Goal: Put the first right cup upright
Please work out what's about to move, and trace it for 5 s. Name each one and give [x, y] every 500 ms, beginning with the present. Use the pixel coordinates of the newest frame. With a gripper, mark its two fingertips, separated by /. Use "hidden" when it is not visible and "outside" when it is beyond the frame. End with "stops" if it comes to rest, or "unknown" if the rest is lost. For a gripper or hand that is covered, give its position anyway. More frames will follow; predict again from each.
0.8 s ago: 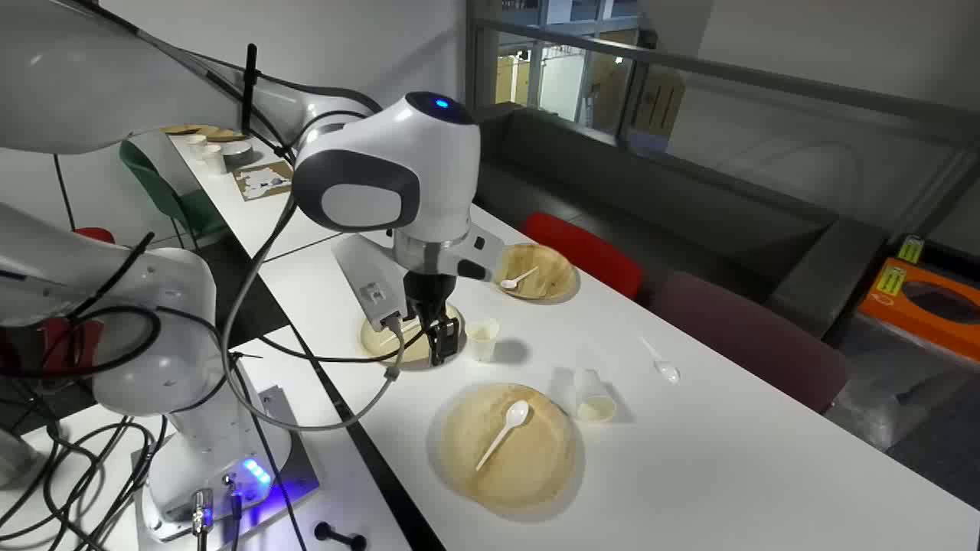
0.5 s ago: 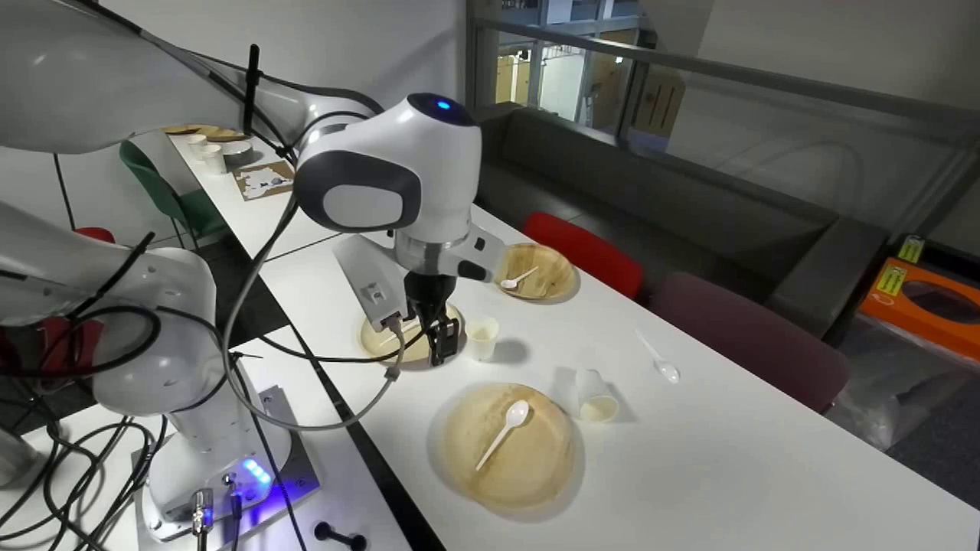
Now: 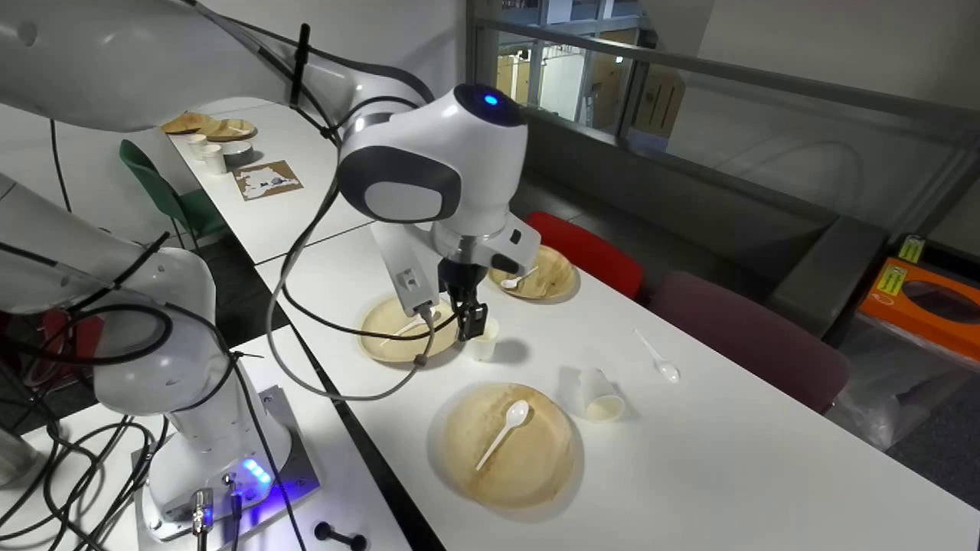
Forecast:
gripper: [463, 340]/[442, 296] [526, 332]/[512, 285] [568, 357]/[559, 311] [576, 364]/[567, 318] [575, 365]/[567, 320] [592, 380]/[590, 335] [606, 402]/[609, 359] [614, 410]/[618, 368] [613, 414]/[619, 373] [606, 399]/[613, 369] [608, 385]/[609, 379]

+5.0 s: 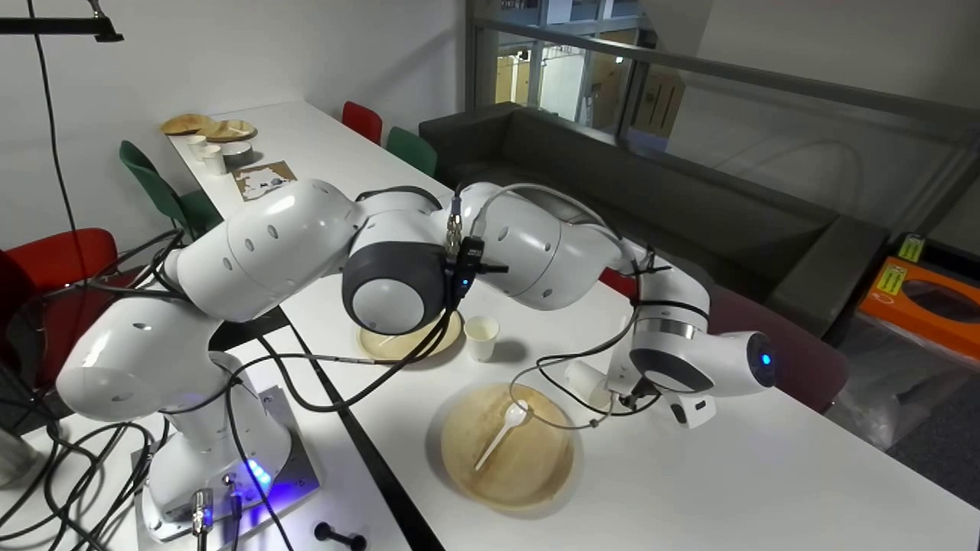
white paper cup: [593, 384] [627, 380] [641, 402] [654, 425] [660, 444] [624, 436] [618, 436] [625, 436] stops
gripper: [608, 385]/[609, 379] [644, 374]/[644, 372] [702, 379]/[702, 377] [691, 391]/[691, 390] [663, 425]/[663, 424] [626, 414]/[626, 413] [627, 417]/[627, 416] [634, 416]/[634, 415] [632, 421]/[631, 417] [632, 438]/[628, 413] [611, 426]/[608, 387]

